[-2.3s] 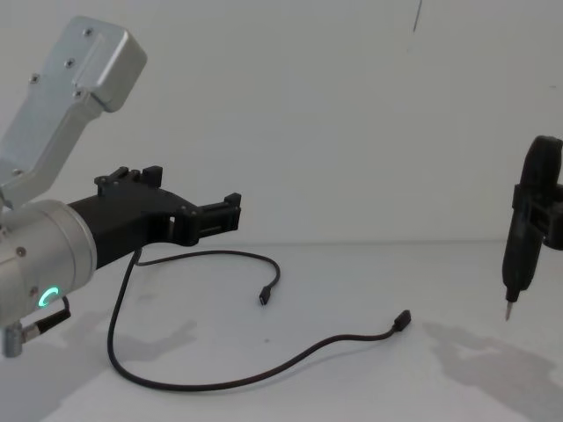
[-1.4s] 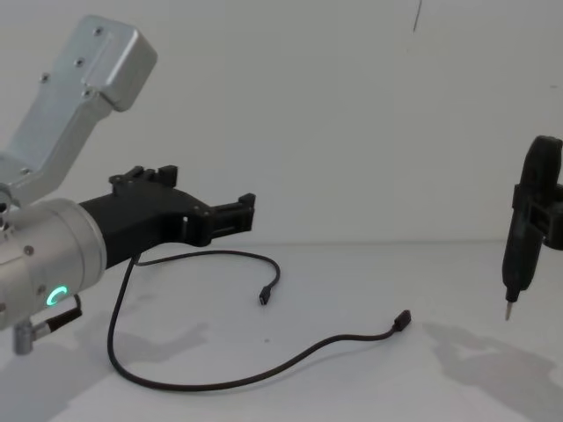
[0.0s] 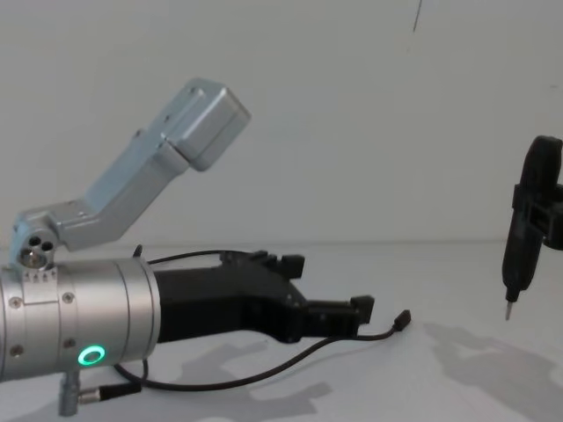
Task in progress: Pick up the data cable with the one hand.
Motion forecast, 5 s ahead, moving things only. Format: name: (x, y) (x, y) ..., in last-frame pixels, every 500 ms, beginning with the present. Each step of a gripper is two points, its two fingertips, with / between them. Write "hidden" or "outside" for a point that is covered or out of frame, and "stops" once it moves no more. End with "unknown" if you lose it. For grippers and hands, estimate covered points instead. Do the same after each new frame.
black data cable: (225, 327) (225, 327) (225, 327) (225, 327) (225, 327) (225, 327) (232, 329) (238, 318) (231, 309) (222, 300) (213, 294)
left gripper: (296, 264)/(365, 306) (279, 274)/(346, 314) (276, 287)/(340, 324) (294, 302)/(352, 338) (311, 318)/(365, 351) (330, 331)/(369, 356) (344, 337)/(356, 347) (342, 317)/(349, 324) (328, 298)/(335, 305) (312, 281)/(318, 288) (298, 267)/(304, 275)

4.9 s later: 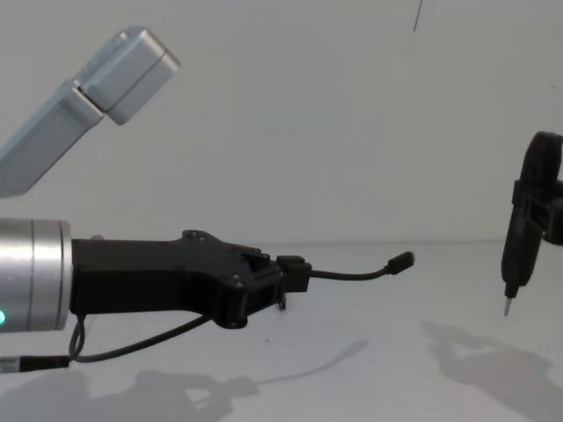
black voltage tester pen: (530, 214) (512, 190) (491, 165) (479, 151) (466, 137) (466, 135) (463, 144) (458, 151) (457, 149) stops
right gripper: (522, 194)/(535, 189) (505, 167)/(518, 163) (486, 139)/(499, 138) (474, 125)/(486, 125) (462, 111)/(473, 113) (462, 109)/(473, 111) (458, 119)/(470, 120) (453, 126)/(464, 127) (452, 124)/(464, 125) stops

